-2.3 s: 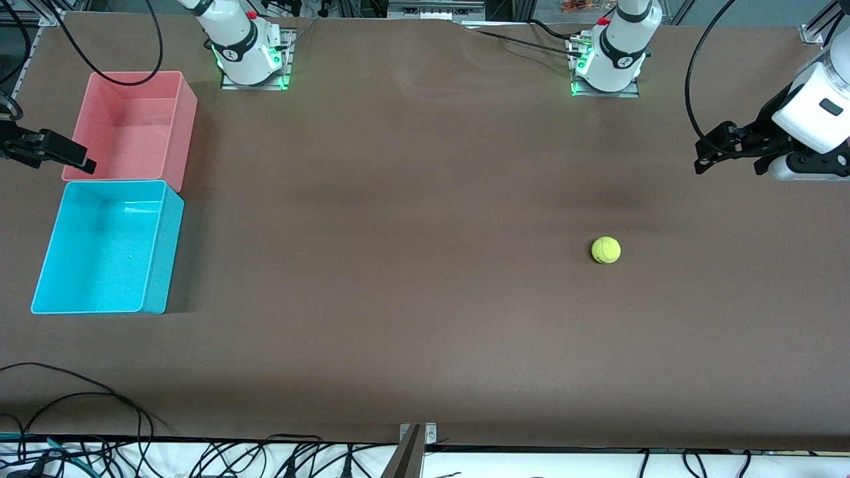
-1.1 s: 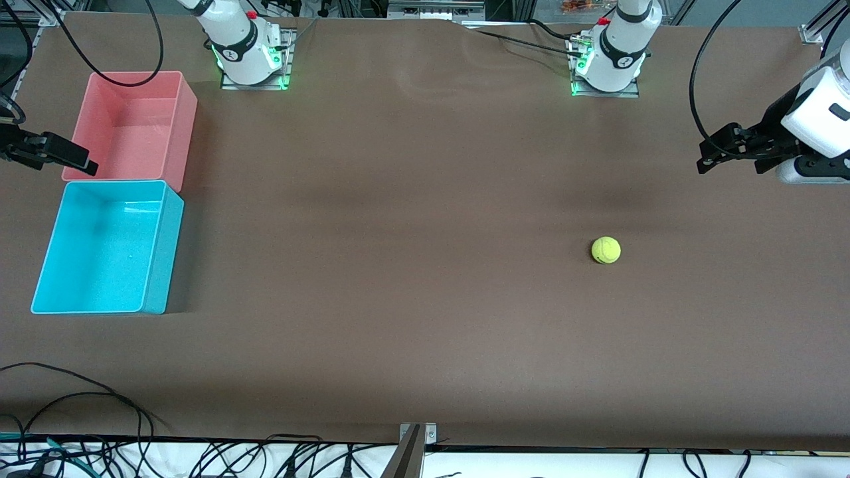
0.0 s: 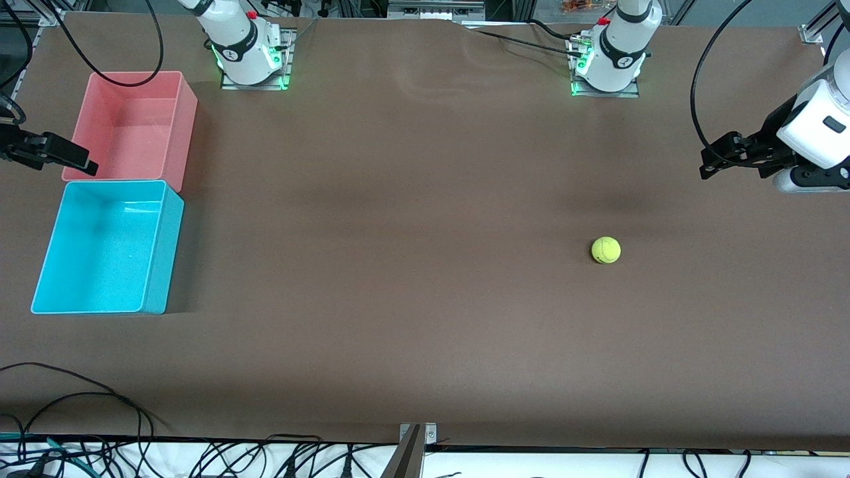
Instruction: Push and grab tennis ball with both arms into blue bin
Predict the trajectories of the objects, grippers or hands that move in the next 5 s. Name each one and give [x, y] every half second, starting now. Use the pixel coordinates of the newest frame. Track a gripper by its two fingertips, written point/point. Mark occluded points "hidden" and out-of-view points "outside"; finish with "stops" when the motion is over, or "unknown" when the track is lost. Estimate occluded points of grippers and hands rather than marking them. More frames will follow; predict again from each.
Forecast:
robot's left gripper: [705, 172]/[758, 172] [704, 172]/[758, 172] [704, 172]/[758, 172] [704, 172]/[758, 172] [704, 172]/[758, 172] [704, 172]/[758, 172] [706, 173]/[760, 172] [706, 173]/[760, 171] [707, 173]/[760, 171] [700, 184]/[750, 181] [693, 195]/[742, 192]

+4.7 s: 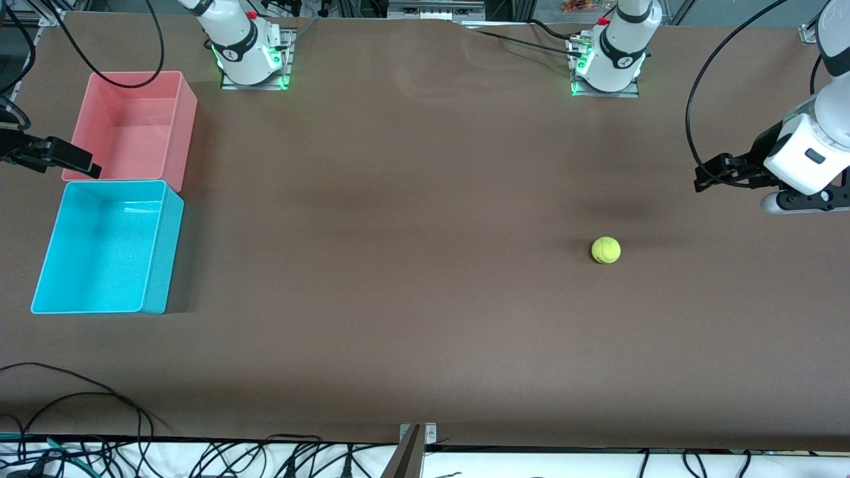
robot's left gripper: [698, 185]/[748, 183] [688, 203]/[737, 200] [677, 211]/[723, 208] [672, 230]/[715, 228] [655, 239]/[696, 239] [641, 248]/[677, 248] [643, 244]/[659, 249] [654, 242]/[654, 243] [652, 248]/[653, 249] [642, 252]/[642, 252] [633, 253]/[633, 254]

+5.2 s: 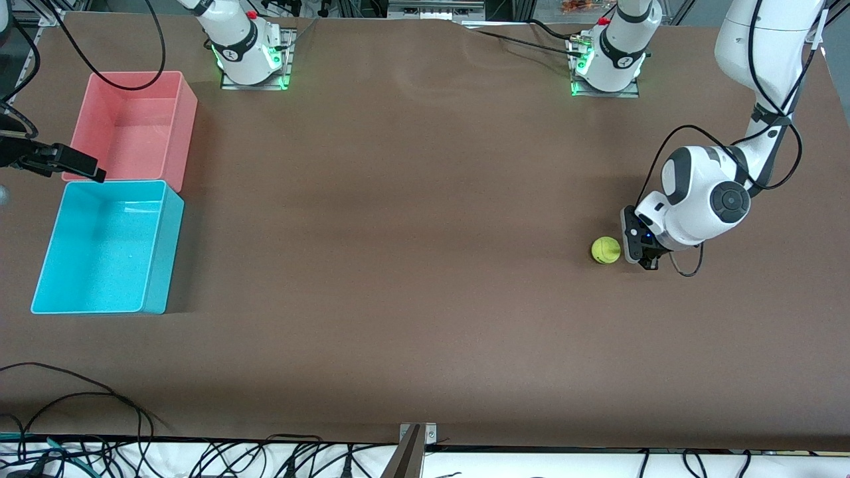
yellow tennis ball: [606, 250] [604, 250] [567, 256] [486, 267] [413, 275] [357, 280] [306, 284] [271, 288] [255, 292] stops
robot's left gripper: [631, 252]/[631, 253] [621, 248]/[621, 248] [578, 243]/[579, 243] [568, 244]/[569, 246] [593, 230]/[603, 251] [614, 213]/[633, 246] [640, 200]/[667, 233] [674, 200]/[711, 232] [695, 176]/[740, 207] [706, 157]/[758, 179] [715, 131]/[768, 145]
robot's right gripper: [53, 172]/[101, 177] [53, 172]/[101, 177] [54, 173]/[103, 178] [55, 174]/[103, 179] [74, 205]/[120, 207] [142, 256]/[178, 258] [194, 278]/[227, 279] [226, 294]/[258, 295] [239, 296]/[271, 295] [239, 299]/[272, 298] [246, 300]/[269, 300]

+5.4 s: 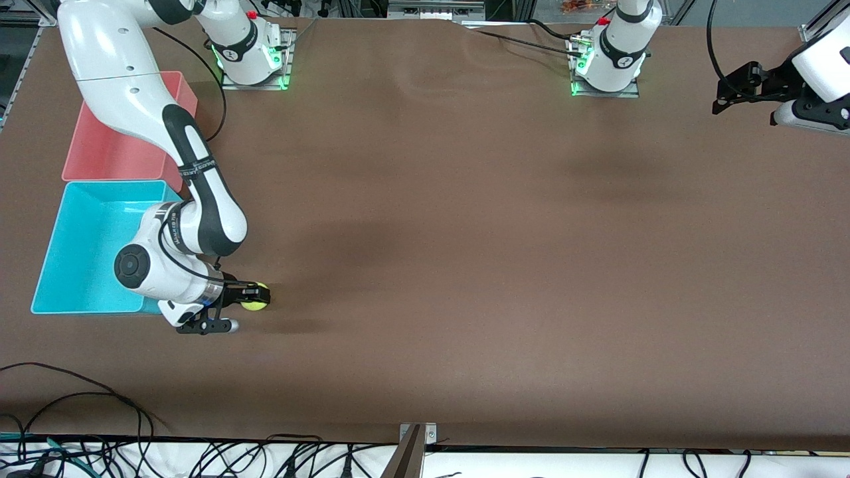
yellow tennis ball: [255, 296] [231, 289] [180, 279] [131, 265] [98, 251] [93, 233] [99, 226] [106, 221] [110, 218] stops
robot's left gripper: [717, 109]/[770, 120] [720, 115]/[775, 124] [717, 130]/[773, 139] [716, 148]/[772, 157] [720, 149]/[776, 157] [730, 151]/[787, 156] stops
robot's right gripper: [245, 301]/[268, 300] [221, 292]/[245, 291] [167, 284]/[193, 283] [120, 270]/[146, 269] [89, 257]/[116, 253] [87, 238]/[112, 234] [95, 228]/[119, 225] [101, 224]/[123, 221] [101, 224]/[123, 221] [107, 221]/[129, 218] [106, 221]/[130, 218]

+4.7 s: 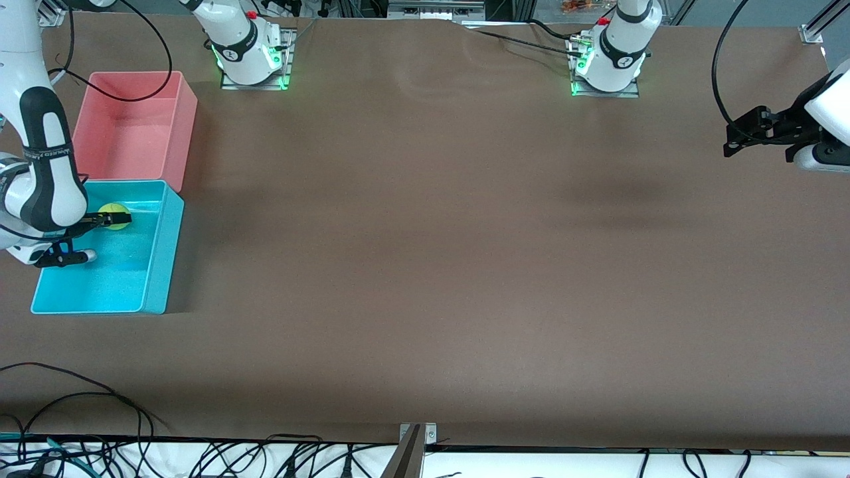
robot's right gripper: [107, 221]/[129, 218] [102, 221]/[131, 218] [95, 222]/[128, 218] [64, 231]/[101, 225] [46, 252]/[89, 240] [47, 238]/[91, 224] [35, 232]/[84, 215] [46, 200]/[96, 189] [50, 149]/[98, 149] [33, 146]/[82, 149] [25, 146]/[79, 149]

